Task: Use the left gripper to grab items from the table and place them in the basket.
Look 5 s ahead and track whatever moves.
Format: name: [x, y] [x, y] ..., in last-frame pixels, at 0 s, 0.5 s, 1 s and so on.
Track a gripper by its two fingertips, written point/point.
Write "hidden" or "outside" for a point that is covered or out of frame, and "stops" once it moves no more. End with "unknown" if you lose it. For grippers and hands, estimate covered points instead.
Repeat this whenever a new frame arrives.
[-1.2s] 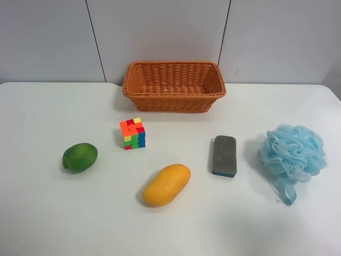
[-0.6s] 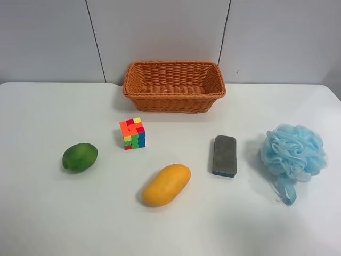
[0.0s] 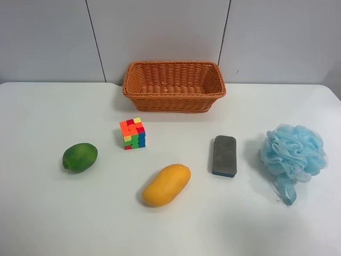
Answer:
Rubik's cube: [133, 134] [133, 134] [133, 134] [133, 134] [133, 134] [133, 134] [133, 134] [132, 134] [125, 114] [129, 74] [146, 63]
left gripper: outside [45, 94]/[49, 86] [65, 106]/[81, 98] [89, 120]/[121, 114] [109, 133]/[151, 127] [115, 139]/[154, 133] [122, 139]/[146, 137] [121, 140]/[146, 137] [113, 120]/[141, 117] [115, 78]/[146, 76] [132, 66]/[161, 64]

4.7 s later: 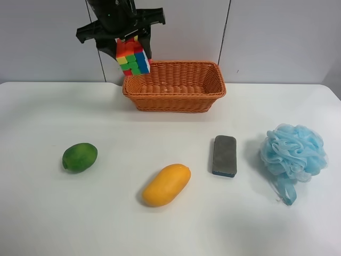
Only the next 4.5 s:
Rubik's cube: [133, 57] [153, 67] [168, 75] [170, 81] [172, 85] stops
left gripper: [119, 61]/[150, 59] [140, 69]/[167, 67] [156, 77]/[180, 75] [154, 80]/[184, 79] [148, 75]/[183, 74] [125, 39]/[167, 40] [94, 52]/[120, 47] [71, 77]/[79, 65] outside outside

